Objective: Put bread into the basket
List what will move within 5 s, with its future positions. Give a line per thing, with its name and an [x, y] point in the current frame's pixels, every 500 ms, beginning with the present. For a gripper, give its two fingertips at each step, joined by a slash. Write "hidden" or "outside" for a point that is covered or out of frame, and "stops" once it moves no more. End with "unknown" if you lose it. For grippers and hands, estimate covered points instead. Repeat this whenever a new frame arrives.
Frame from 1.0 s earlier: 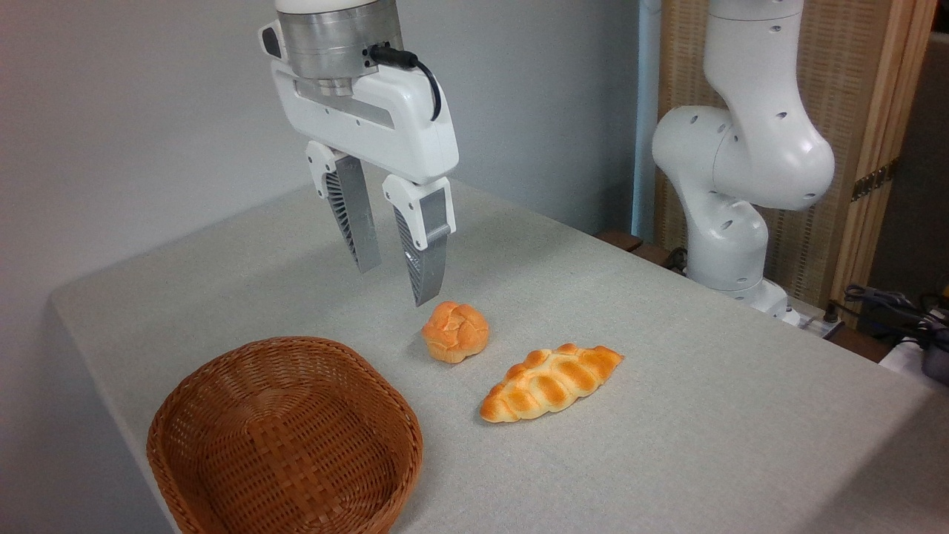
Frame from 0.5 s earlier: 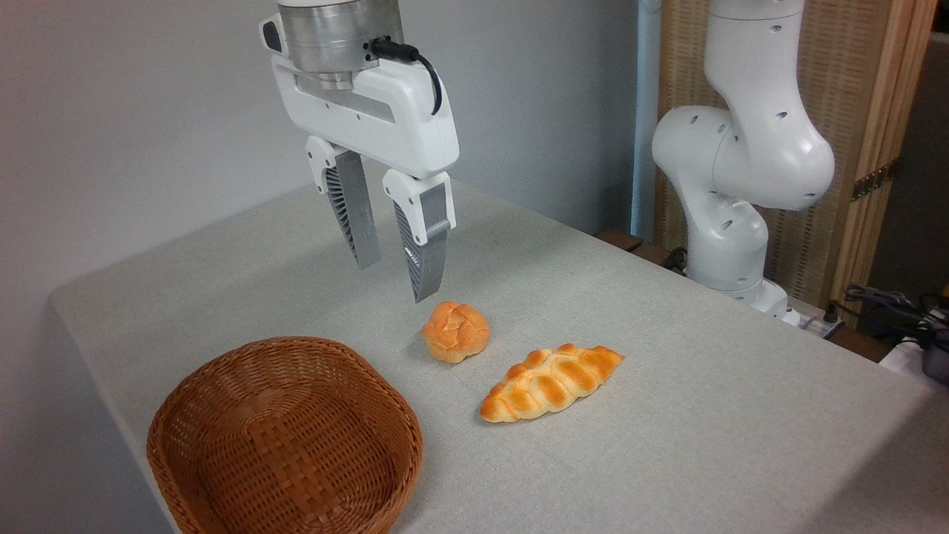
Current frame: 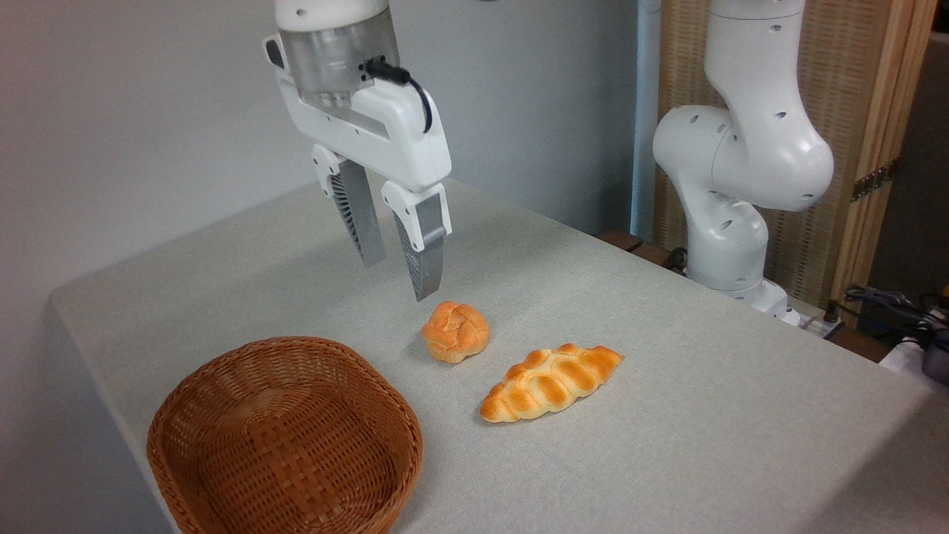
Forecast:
round knotted bread roll: [455, 332] [455, 332] [455, 332] [454, 330] [451, 326] [447, 321] [422, 311] [324, 306] [268, 377] [262, 386] [273, 411]
white two-finger gripper: [375, 263]/[427, 297] [411, 273]/[454, 305] [425, 303]/[464, 337] [434, 316]/[469, 349] [439, 322]/[470, 351] [438, 322]/[462, 345] [416, 316]/[434, 335] [317, 308]/[334, 333] [265, 379]/[275, 407] [254, 380]/[267, 411] [250, 369]/[275, 403]

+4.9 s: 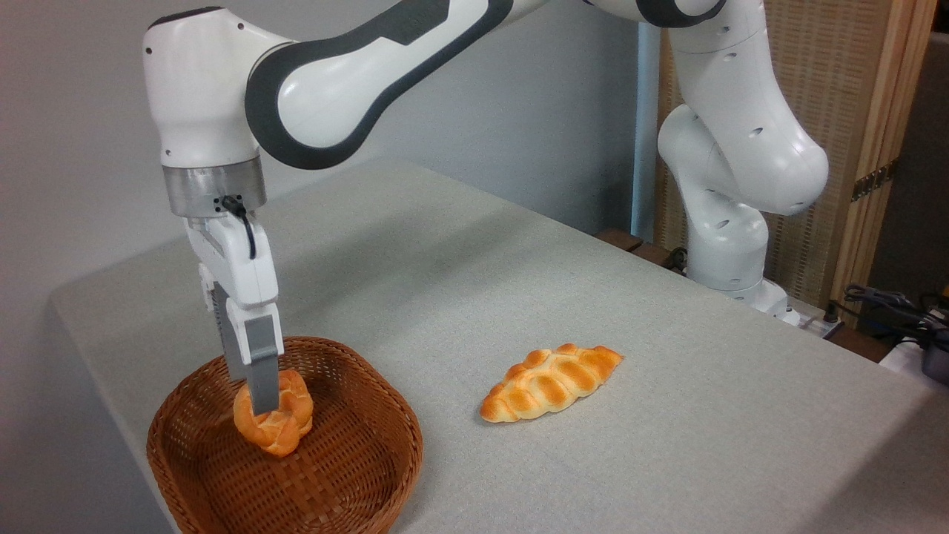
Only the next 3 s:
white two-finger gripper: [242, 377]/[265, 411] [281, 338]/[315, 372] [321, 300]/[364, 334] [360, 261]/[414, 295] [357, 239]/[411, 272] stops

